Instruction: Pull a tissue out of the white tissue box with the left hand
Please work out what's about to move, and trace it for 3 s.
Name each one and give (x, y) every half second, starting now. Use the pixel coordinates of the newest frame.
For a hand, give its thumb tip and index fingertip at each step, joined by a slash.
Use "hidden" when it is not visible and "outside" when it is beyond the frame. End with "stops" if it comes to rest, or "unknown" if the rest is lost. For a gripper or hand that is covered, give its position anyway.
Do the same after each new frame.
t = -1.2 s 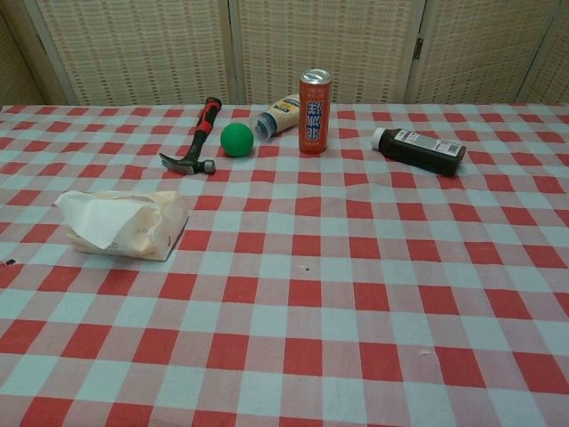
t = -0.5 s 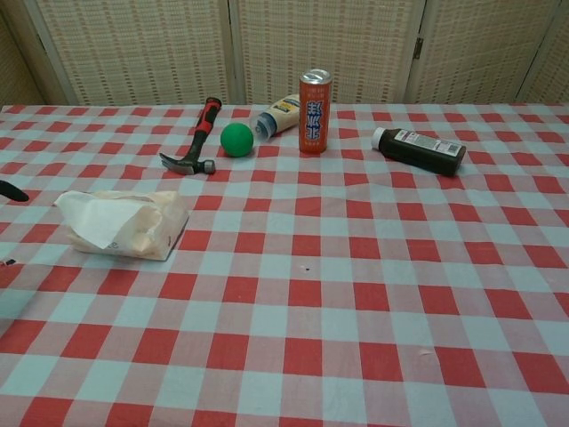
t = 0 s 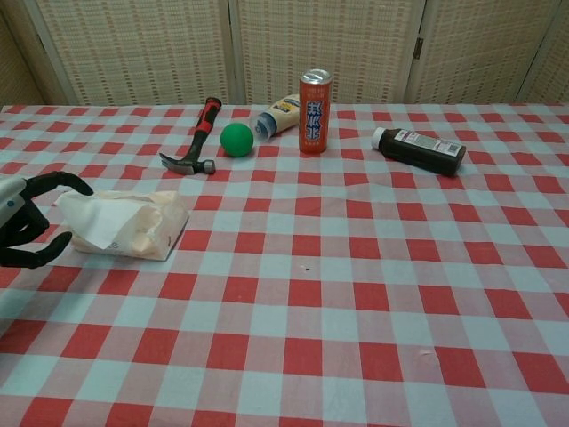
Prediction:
white tissue sheet: (100, 217) (107, 213) (98, 211) (85, 210) (12, 222) hidden (5, 237)
left robot hand: (69, 234)/(92, 193) (95, 238)/(114, 203) (81, 228)/(95, 205) (39, 205)/(44, 201) outside outside outside

